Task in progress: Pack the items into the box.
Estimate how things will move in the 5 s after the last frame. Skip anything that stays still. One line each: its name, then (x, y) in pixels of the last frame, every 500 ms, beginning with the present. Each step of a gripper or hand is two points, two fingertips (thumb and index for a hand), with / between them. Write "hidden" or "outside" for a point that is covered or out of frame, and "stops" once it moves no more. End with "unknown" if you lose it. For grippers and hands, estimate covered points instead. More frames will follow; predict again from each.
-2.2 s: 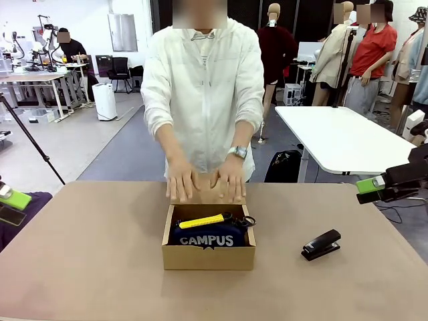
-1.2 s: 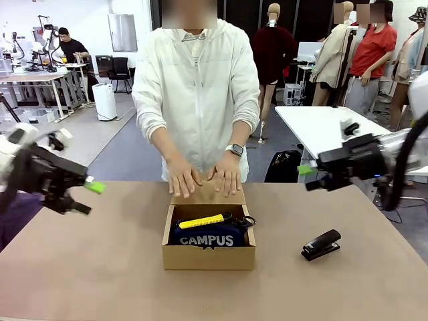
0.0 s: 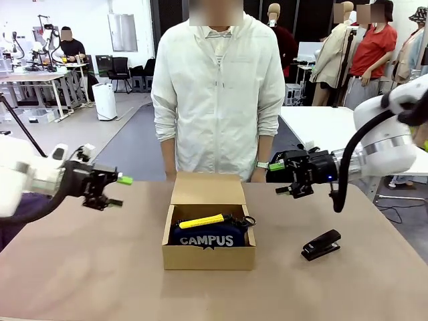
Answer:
brown cardboard box: (209, 223) (209, 223) (209, 223) (209, 223) (209, 223) (209, 220) (209, 212) (209, 211) (209, 212) (210, 217) (211, 222)
robot's left gripper: (129, 185)/(120, 205) (161, 182)/(158, 199) (174, 187)/(172, 203) (175, 182)/(174, 198) (177, 182)/(177, 196) (179, 181)/(179, 191) (180, 170)/(180, 179) (179, 171)/(180, 180) (180, 172)/(182, 180) (182, 187)/(183, 188) (183, 194)/(184, 195)
robot's right gripper: (278, 191)/(272, 168) (263, 194)/(258, 170) (249, 204)/(240, 181) (243, 203)/(235, 180) (238, 199)/(232, 180) (237, 194)/(234, 179) (236, 178)/(235, 165) (236, 177)/(236, 164) (234, 178)/(234, 166) (236, 184)/(235, 178) (234, 192)/(235, 193)

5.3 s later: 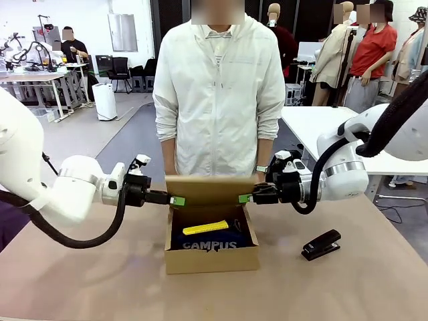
brown cardboard box: (211, 225) (215, 234) (215, 240) stops
hand on the left: (179, 183)/(175, 190) (181, 182)/(176, 190) (181, 182)/(176, 190) (181, 182)/(176, 190) (181, 182)/(176, 190) (181, 182)/(176, 190) (181, 182)/(177, 190) (184, 182)/(179, 190) (187, 182)/(182, 190) (189, 180)/(184, 187) (193, 200)/(188, 208)
hand on the right: (252, 184)/(255, 191) (251, 184)/(255, 191) (251, 184)/(255, 191) (251, 184)/(255, 191) (251, 184)/(255, 191) (251, 184)/(255, 191) (251, 184)/(255, 191) (252, 184)/(256, 191) (253, 183)/(257, 191) (252, 180)/(256, 187) (242, 201)/(245, 209)
robot's left gripper: (185, 201)/(187, 199) (182, 214)/(187, 208) (169, 218)/(175, 208) (143, 196)/(145, 184) (180, 210)/(180, 193) (194, 233)/(196, 214) (192, 234)/(195, 216) (185, 213)/(186, 198) (148, 189)/(151, 191) (87, 184)/(96, 207) (92, 185)/(101, 208)
robot's right gripper: (237, 194)/(239, 198) (238, 196)/(241, 203) (252, 199)/(256, 207) (270, 179)/(271, 185) (235, 179)/(236, 190) (235, 210)/(239, 225) (234, 216)/(239, 230) (240, 206)/(246, 217) (269, 188)/(275, 177) (324, 204)/(335, 177) (322, 205)/(333, 178)

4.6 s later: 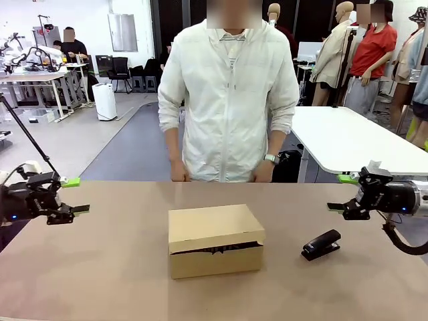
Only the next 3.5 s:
hand on the left: (189, 180)/(184, 186) (194, 205)/(188, 213) (198, 231)/(193, 241) (197, 235)/(195, 244) (199, 234)/(192, 249) (196, 222)/(190, 237) (190, 183)/(185, 192) (180, 174)/(176, 180)
hand on the right: (252, 179)/(255, 186) (239, 206)/(243, 214) (227, 233)/(230, 243) (224, 236)/(228, 247) (222, 233)/(232, 249) (224, 221)/(235, 236) (227, 187)/(234, 196) (242, 178)/(245, 184)
robot's left gripper: (81, 184)/(90, 207) (92, 185)/(101, 207) stops

